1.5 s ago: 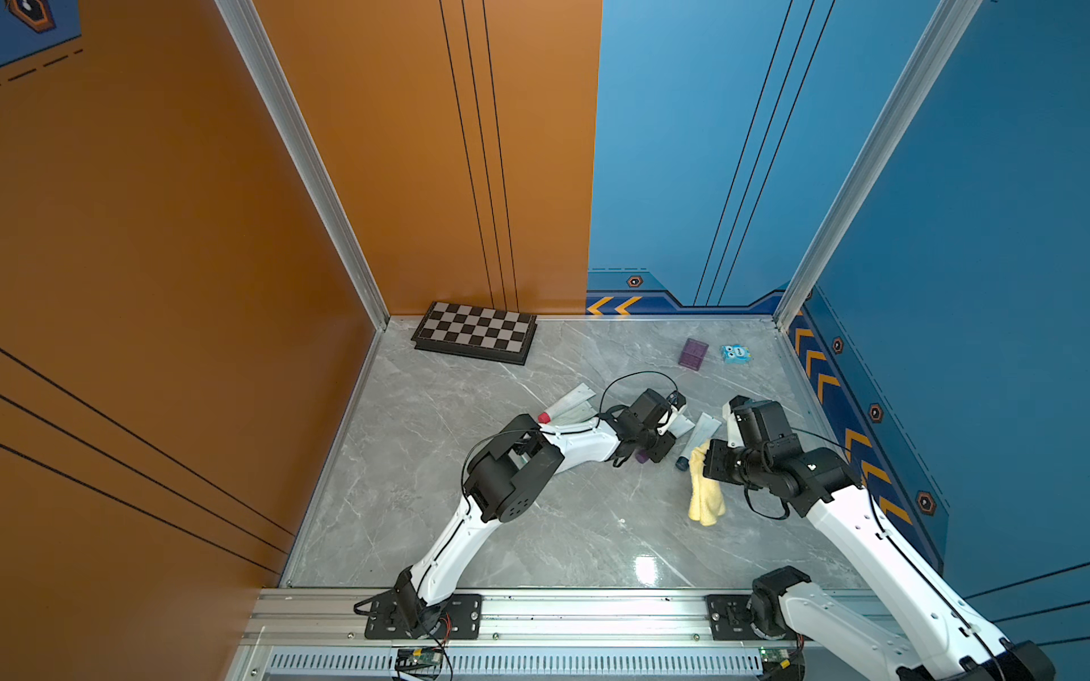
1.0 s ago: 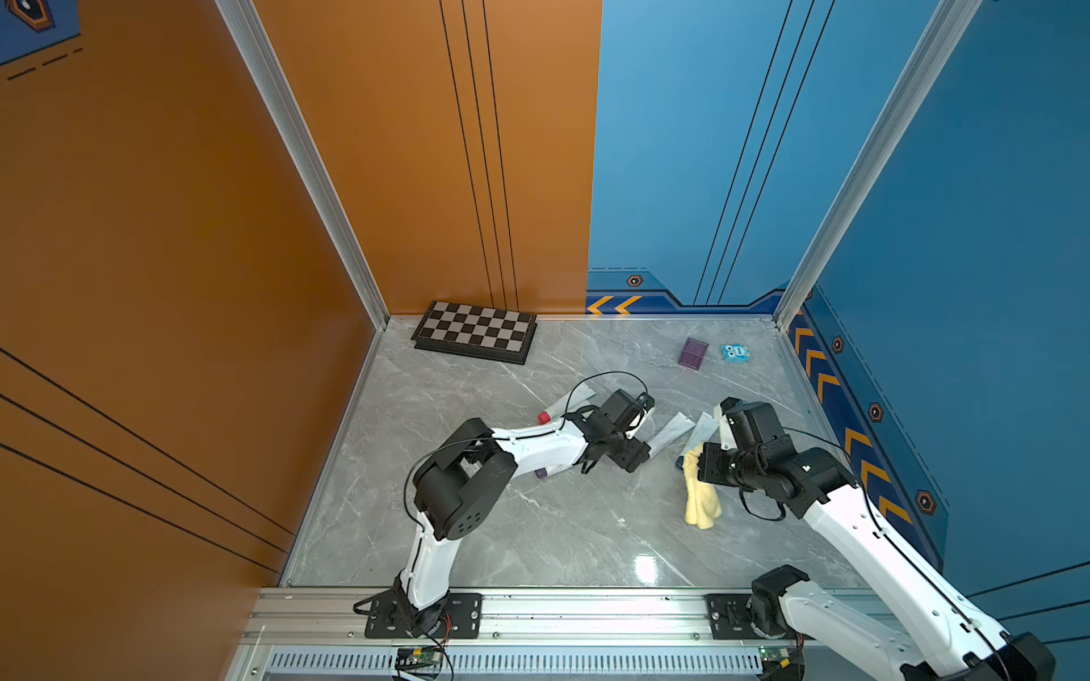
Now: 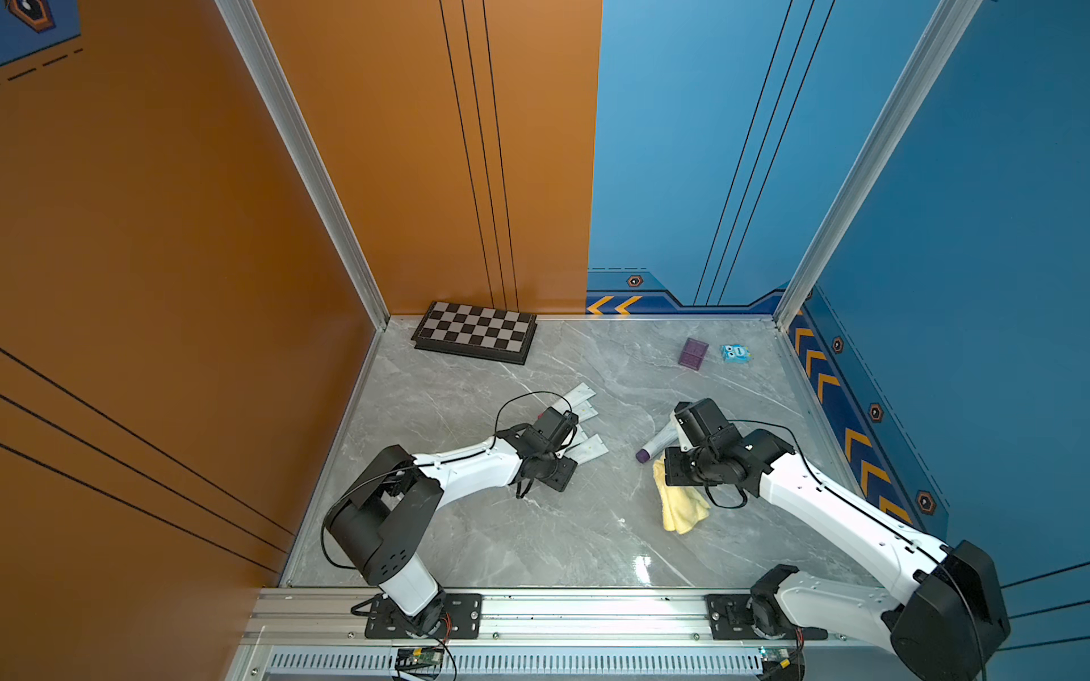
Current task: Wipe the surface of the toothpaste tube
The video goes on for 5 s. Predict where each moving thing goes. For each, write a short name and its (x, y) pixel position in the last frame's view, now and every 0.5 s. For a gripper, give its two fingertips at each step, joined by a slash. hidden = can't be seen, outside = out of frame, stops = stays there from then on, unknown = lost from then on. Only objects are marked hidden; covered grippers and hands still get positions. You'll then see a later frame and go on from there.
yellow cloth: (678, 497) (678, 500) (678, 503) (678, 506) (668, 509) (661, 510) stops
white tube with purple cap: (576, 460) (587, 476) (598, 491) (610, 507) stops
robot's left gripper: (547, 460)/(569, 474) (561, 459)/(576, 470) (579, 490)/(590, 501) (590, 507)/(607, 527) (603, 496)/(615, 510) (606, 498)/(615, 508) stops
robot's right gripper: (668, 469)/(670, 469) (667, 470)/(669, 470) (662, 470)/(664, 470) (654, 479)/(656, 479) (640, 488)/(641, 488) (632, 487)/(633, 487) (625, 488)/(626, 488) (626, 483)/(628, 483) (617, 481)/(618, 481) (632, 484)/(633, 484) (624, 486)/(625, 486)

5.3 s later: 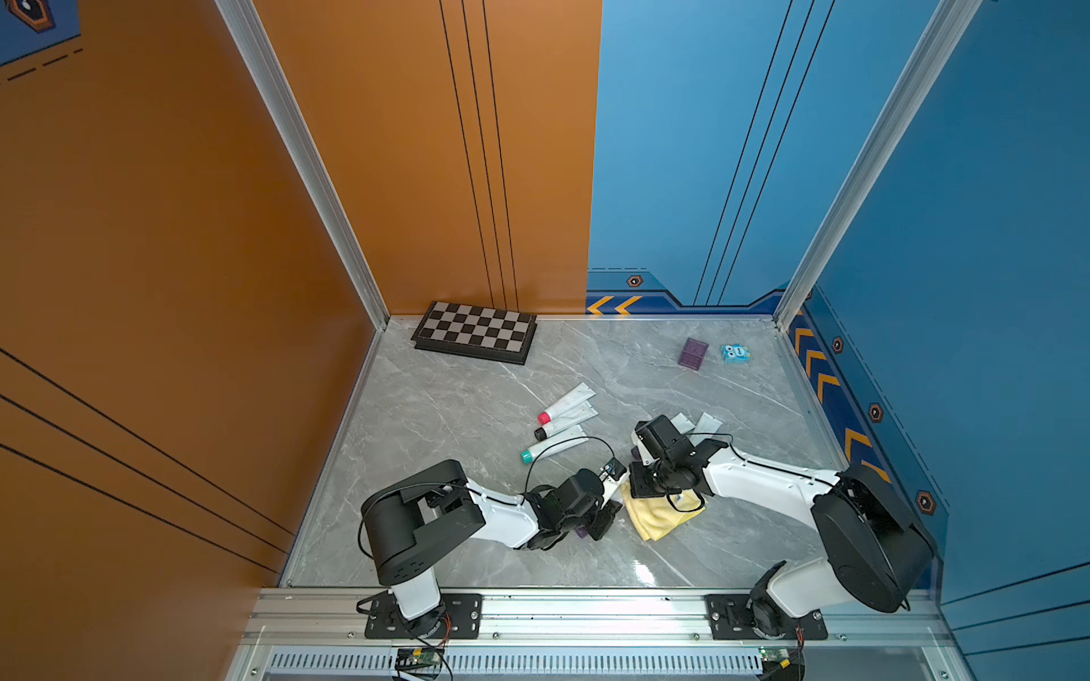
robot's left gripper: (611, 501)/(619, 509) (611, 502)/(619, 510) (610, 502)/(618, 510) (613, 501)/(621, 509) (613, 501)/(621, 509) (613, 501)/(621, 509) (613, 502)/(620, 510) (613, 502)/(621, 510) (618, 508)/(624, 514) (619, 509)/(625, 515) (617, 507)/(634, 528)
robot's right gripper: (634, 487)/(635, 487) (628, 490)/(629, 489) (634, 487)/(636, 487) (632, 488)/(633, 488) (635, 486)/(637, 485) (631, 486)/(632, 486) (637, 487)/(638, 487) (659, 485)/(660, 485) (638, 494)/(639, 494) (636, 486)/(638, 486) (656, 485)/(658, 485)

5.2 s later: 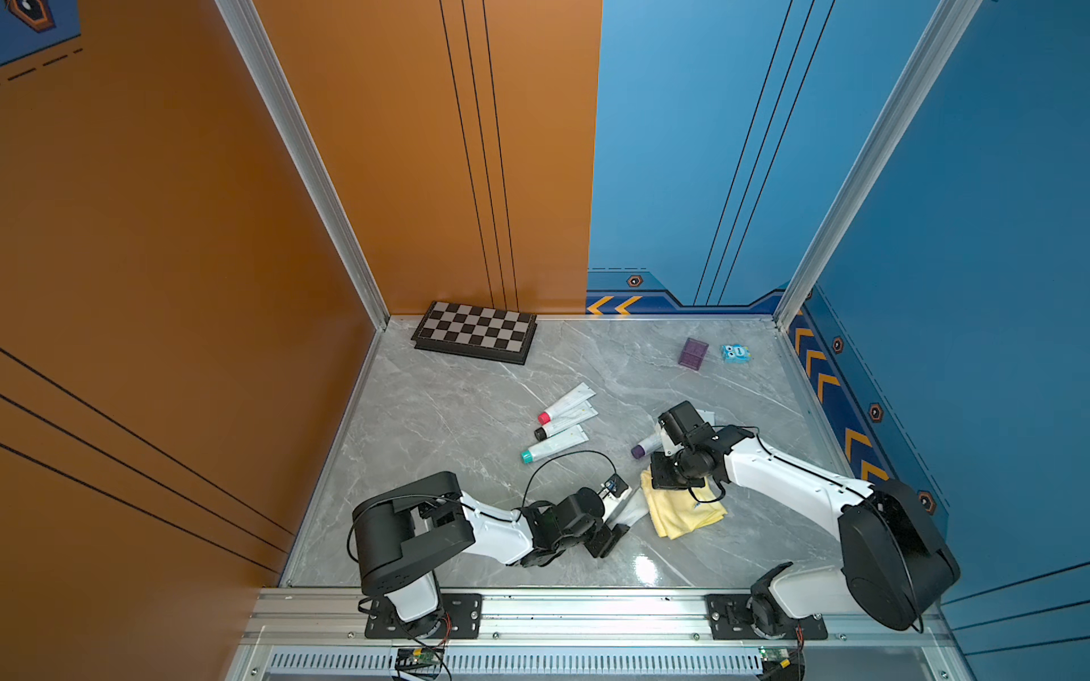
yellow cloth: (681, 504) (680, 504) (680, 506) (676, 507) (676, 509) (674, 511) (669, 515) (669, 511) (666, 509) (661, 509) (658, 515)
robot's left gripper: (606, 506)/(626, 529) (593, 506)/(612, 526) (583, 507)/(602, 527) (595, 497)/(613, 515) (592, 500)/(611, 520) (602, 505)/(619, 525) (614, 507)/(623, 518) stops
robot's right gripper: (655, 480)/(656, 480) (655, 480)/(656, 480) (654, 482)/(655, 482) (651, 485)/(652, 485) (651, 485)/(652, 485) (650, 487)/(652, 487) (637, 496)/(638, 496) (639, 491)/(640, 491) (629, 489)/(630, 489) (634, 494)/(636, 494) (639, 493)/(641, 493)

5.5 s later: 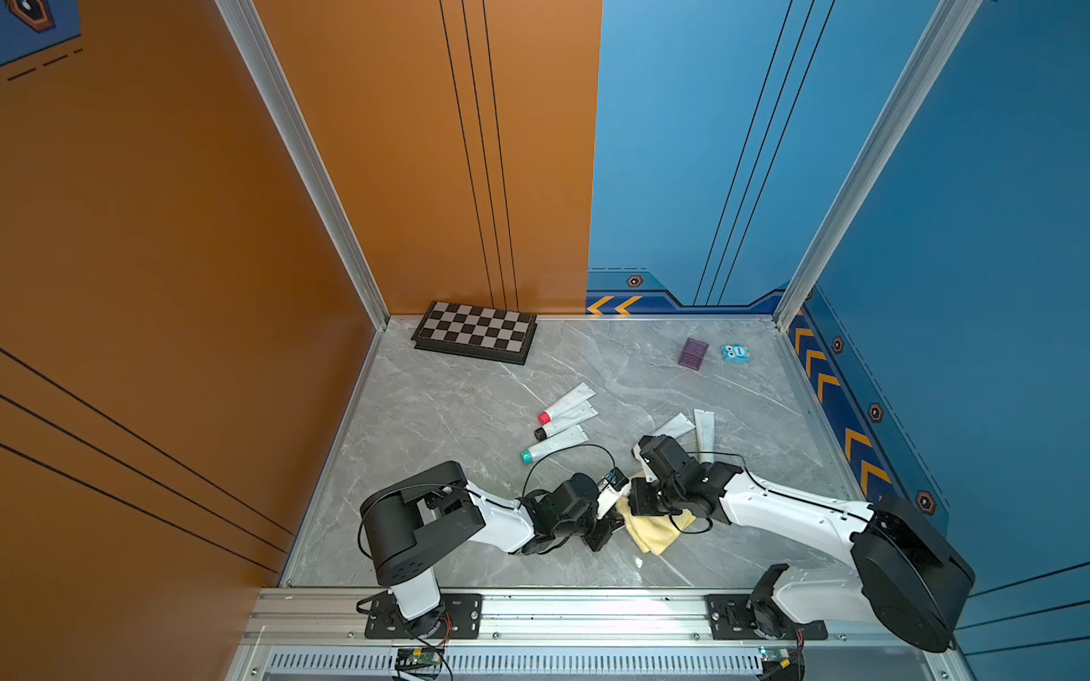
yellow cloth: (656, 521) (666, 522) (681, 519) (686, 505) (680, 508) (680, 514) (691, 478) (702, 453) (703, 462) (701, 466) (680, 481)
white tube with purple cap: (611, 518) (612, 518) (615, 518) (624, 511) (628, 510) (628, 511) (632, 509) (644, 499) (658, 480) stops
robot's left gripper: (618, 513)/(623, 520) (610, 515)/(615, 522) (609, 516)/(614, 522) (616, 512)/(622, 519) (622, 511)/(628, 517) (622, 511)/(628, 517) (621, 511)/(629, 519) (637, 496)/(645, 504) (659, 469)/(672, 483) (607, 469)/(628, 490) (526, 450)/(555, 463)
robot's right gripper: (630, 504)/(631, 504) (638, 501)/(639, 501) (662, 493)/(664, 493) (668, 482)/(670, 483) (652, 479)/(653, 479) (649, 490)/(651, 490) (687, 451)/(689, 451) (709, 429)/(710, 430) (710, 437)/(711, 437) (708, 439)/(709, 439) (671, 463)/(672, 463)

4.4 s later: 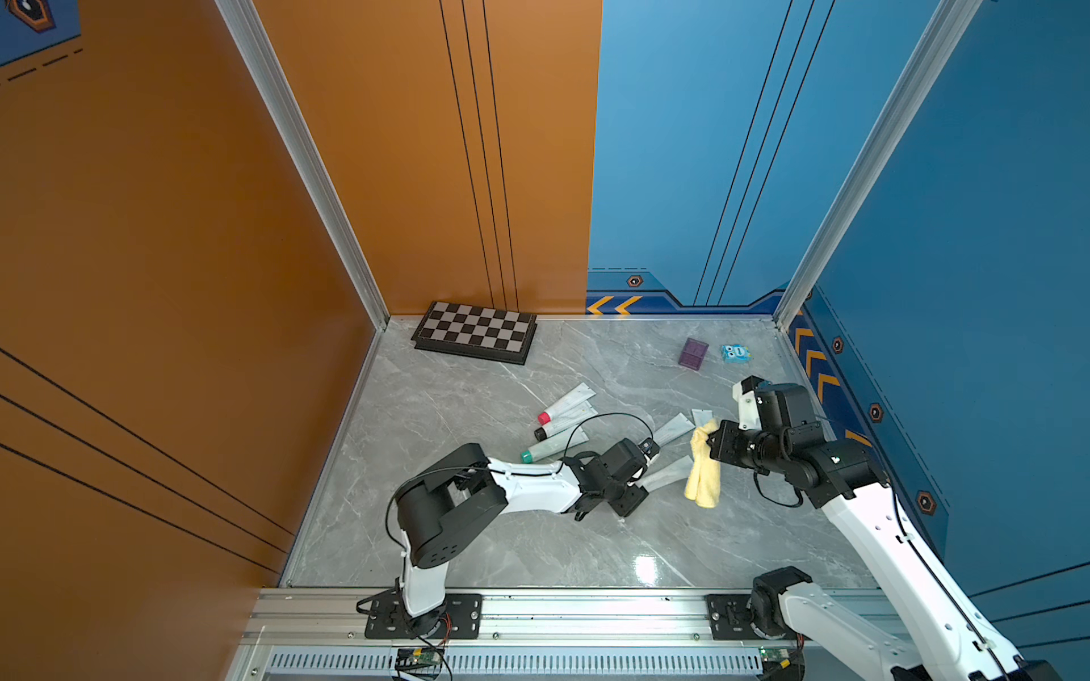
yellow cloth: (703, 465) (687, 476) (655, 499) (643, 512) (656, 508) (661, 503) (661, 498) (658, 493) (654, 487) (652, 485) (645, 482)
white tube with purple cap: (656, 478) (656, 478) (656, 478) hidden hidden hidden hidden (697, 475) stops
white tube with turquoise cap: (555, 444) (555, 444) (555, 444) (555, 444) (555, 444) (560, 446) (573, 459) (588, 485) stops
robot's left gripper: (623, 472)/(642, 493) (540, 446)/(567, 460) (519, 449)/(548, 460) (514, 441)/(543, 450) (520, 443)/(549, 453) (530, 446)/(554, 456) (557, 466)/(569, 473) (568, 503)/(582, 515) (549, 508)/(570, 523) (565, 502)/(577, 512) (568, 502)/(578, 510)
robot's right gripper: (709, 439)/(710, 439) (683, 453)/(684, 453) (646, 476)/(647, 476) (623, 489)/(625, 489) (630, 484)/(632, 484) (643, 477)/(644, 477) (643, 470)/(644, 470) (642, 466)/(643, 466) (637, 462)/(638, 462) (634, 460)/(635, 460) (623, 457)/(624, 457)

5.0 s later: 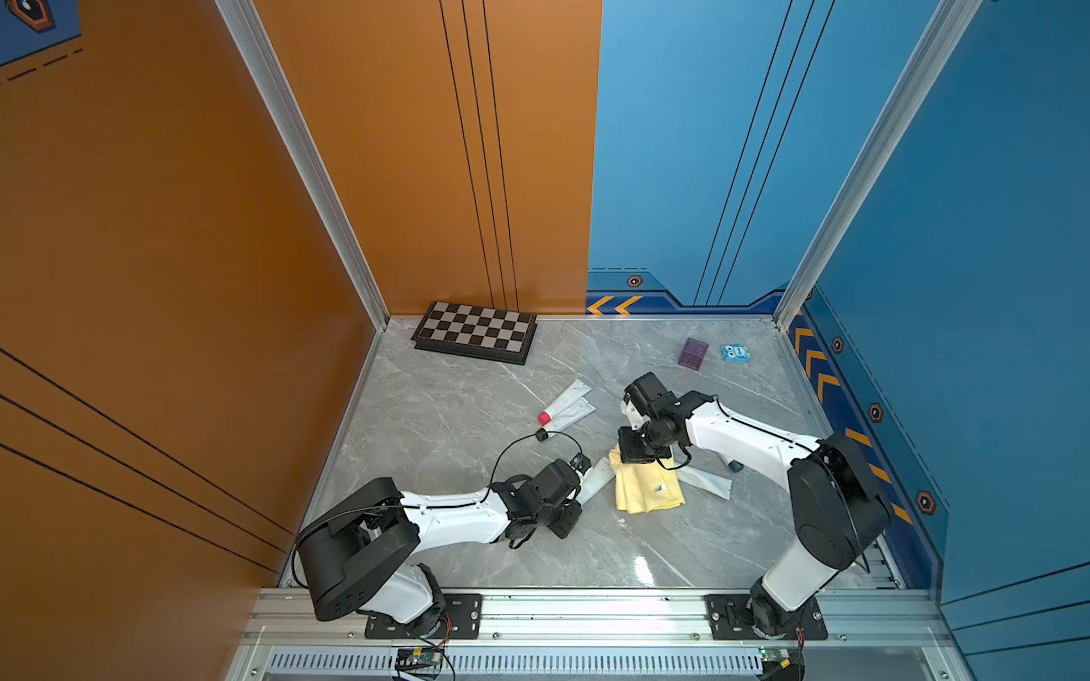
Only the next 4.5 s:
robot's right gripper: (623, 457)/(624, 457) (608, 474)/(610, 474) (618, 465)/(620, 465) (601, 468)/(602, 468) (610, 460)/(611, 460) (593, 470)/(594, 469) (615, 467)/(616, 467) (602, 478)/(603, 477) (618, 464)/(619, 464) (600, 465)/(601, 465)

